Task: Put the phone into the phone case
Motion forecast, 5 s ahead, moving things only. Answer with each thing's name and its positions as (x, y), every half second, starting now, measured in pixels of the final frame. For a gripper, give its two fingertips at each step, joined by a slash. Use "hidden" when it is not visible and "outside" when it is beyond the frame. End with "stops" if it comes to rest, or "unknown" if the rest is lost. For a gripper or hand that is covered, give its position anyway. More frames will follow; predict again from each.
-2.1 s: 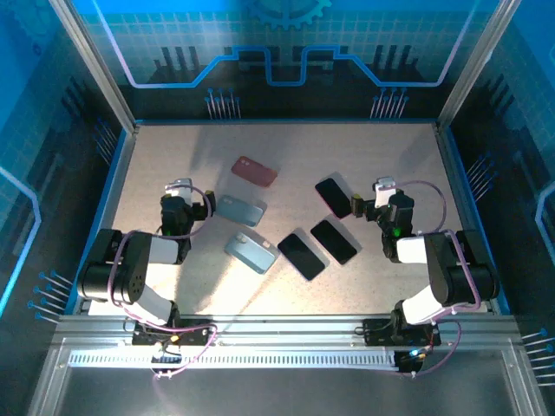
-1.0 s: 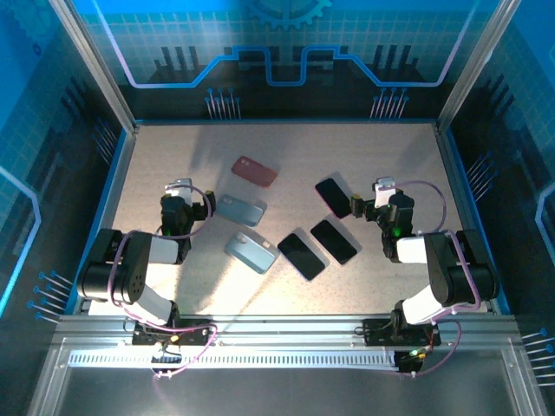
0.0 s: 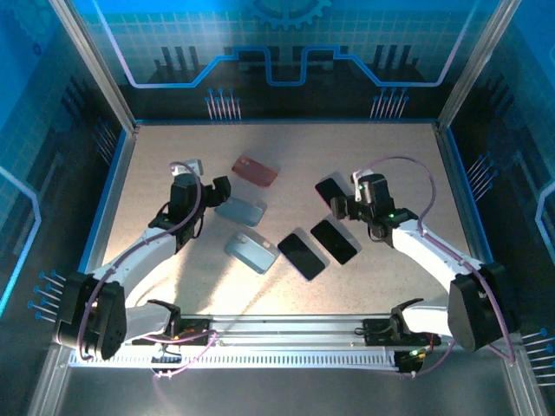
black phone with silver edge: (334, 242) (334, 242) (334, 242) (332, 242) (330, 243) (330, 243) (329, 242) (326, 240) (316, 231) (311, 231) (311, 230)
robot's left gripper: (197, 185)/(222, 180) (207, 187)/(232, 183) (209, 189)/(233, 184) (210, 188)/(234, 184) (210, 189)/(234, 185) (211, 190)/(235, 185) (215, 190)/(236, 186) (241, 204)/(259, 202) (266, 212)/(280, 207) (287, 216)/(297, 210) (294, 216)/(301, 212)
robot's right gripper: (339, 202)/(370, 197) (326, 234)/(354, 229) (319, 242)/(346, 235) (319, 249)/(347, 242) (317, 251)/(346, 244) (320, 250)/(344, 242) (321, 249)/(340, 243) (320, 245)/(338, 238) (310, 238)/(326, 231) (305, 238)/(321, 231) (304, 237)/(320, 230)

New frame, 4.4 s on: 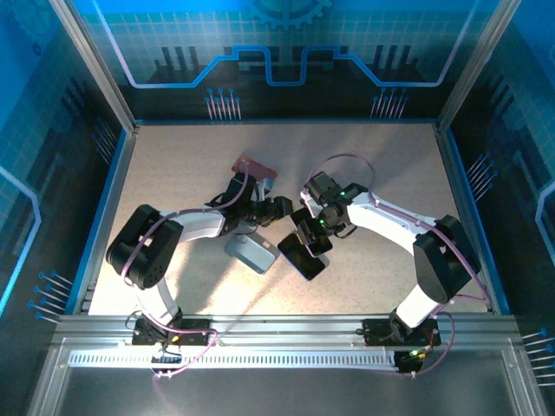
black phone with silver edge: (311, 231) (311, 230) (311, 229) (310, 228) (299, 207) (289, 189) (287, 182) (289, 180) (290, 179) (293, 187) (297, 201)
robot's left gripper: (284, 216)/(295, 210) (294, 216)/(301, 212) (296, 217)/(301, 215) (301, 213)/(302, 213) (292, 196)/(293, 195) (272, 183)/(273, 183) (270, 175)/(271, 174) (272, 174)/(273, 173) (270, 178)/(273, 174) (263, 187)/(272, 179) (244, 196)/(255, 189)
robot's right gripper: (306, 238)/(322, 231) (304, 237)/(320, 231) (303, 235)/(319, 229) (302, 235)/(321, 228) (301, 220)/(323, 217) (308, 201)/(324, 207) (303, 194)/(313, 201) (299, 187)/(304, 192) (303, 185)/(304, 186) (306, 191)/(307, 191) (311, 202)/(313, 203)

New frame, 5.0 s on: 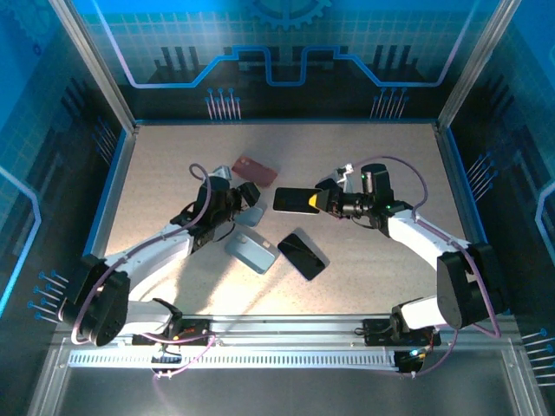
black phone with silver edge: (297, 201) (303, 204) (309, 206) (306, 208) (303, 211) (296, 212) (274, 211) (266, 215) stops
blue-gray phone case: (239, 211) hidden hidden hidden hidden (263, 218) stops
robot's left gripper: (244, 195)/(256, 189) (253, 210)/(258, 208) (257, 216)/(261, 215) (271, 214)/(275, 212) (283, 209)/(287, 207) (245, 208)/(247, 207) (232, 220)/(232, 219) (233, 225)/(233, 225) (235, 221)/(235, 221) stops
robot's right gripper: (311, 202)/(313, 202) (319, 204)/(320, 205) (323, 207)/(324, 208) (325, 210)/(327, 211) (330, 214)/(331, 215) (308, 208)/(309, 208) (286, 207)/(287, 207) (278, 211)/(279, 212) stops

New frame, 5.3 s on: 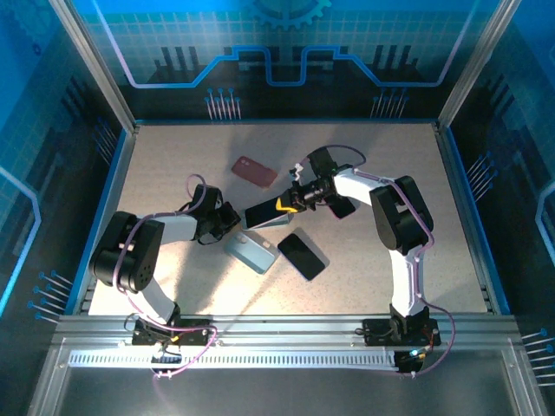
robot's left gripper: (238, 220)/(238, 220) (240, 220)/(240, 220) (240, 219)/(241, 219) (242, 217)/(242, 217) (242, 215)/(242, 215) (241, 210)/(241, 210) stops

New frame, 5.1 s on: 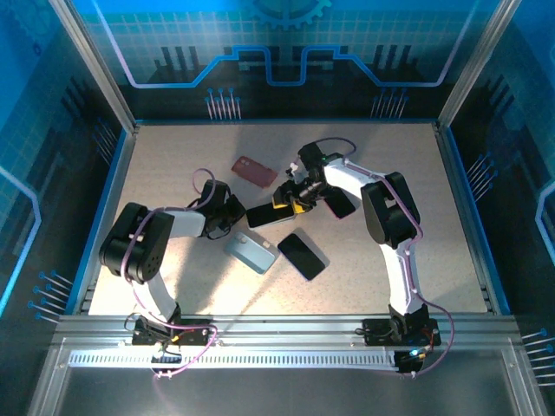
black phone with silver edge: (271, 214) (274, 215) (279, 215) (286, 215) stops
blue-gray phone case: (271, 216) (274, 216) (279, 217) (286, 217) stops
robot's left gripper: (243, 211)/(243, 211) (244, 214)/(244, 214) (254, 203)/(255, 203) (256, 200)/(256, 200) (256, 200)/(256, 200) (256, 199)/(256, 199) (262, 213)/(263, 213) (260, 219)/(261, 219) (261, 220)/(261, 220) stops
robot's right gripper: (276, 208)/(290, 212) (275, 209)/(291, 213) (278, 211)/(298, 214) (283, 211)/(308, 214) (288, 212)/(314, 214) (294, 208)/(319, 209) (316, 222)/(317, 222) (315, 216)/(316, 216) stops

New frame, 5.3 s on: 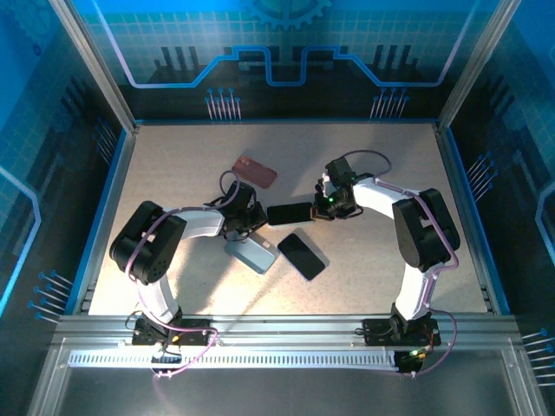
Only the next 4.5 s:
robot's left gripper: (264, 222)/(264, 221) (264, 222)/(264, 222) (264, 222)/(264, 221) (264, 222)/(264, 221) (264, 222)/(264, 222) (264, 222)/(264, 222) (263, 220)/(263, 220) (260, 213)/(260, 213) (258, 208)/(259, 208) (263, 207)/(263, 206)
robot's right gripper: (314, 217)/(314, 217) (316, 219)/(316, 219) (314, 219)/(315, 219) (313, 220)/(314, 220) (313, 223)/(314, 223) (312, 224)/(313, 224) (311, 224)/(311, 224) (306, 222)/(307, 223) (300, 225)/(301, 225) (313, 213)/(314, 213)

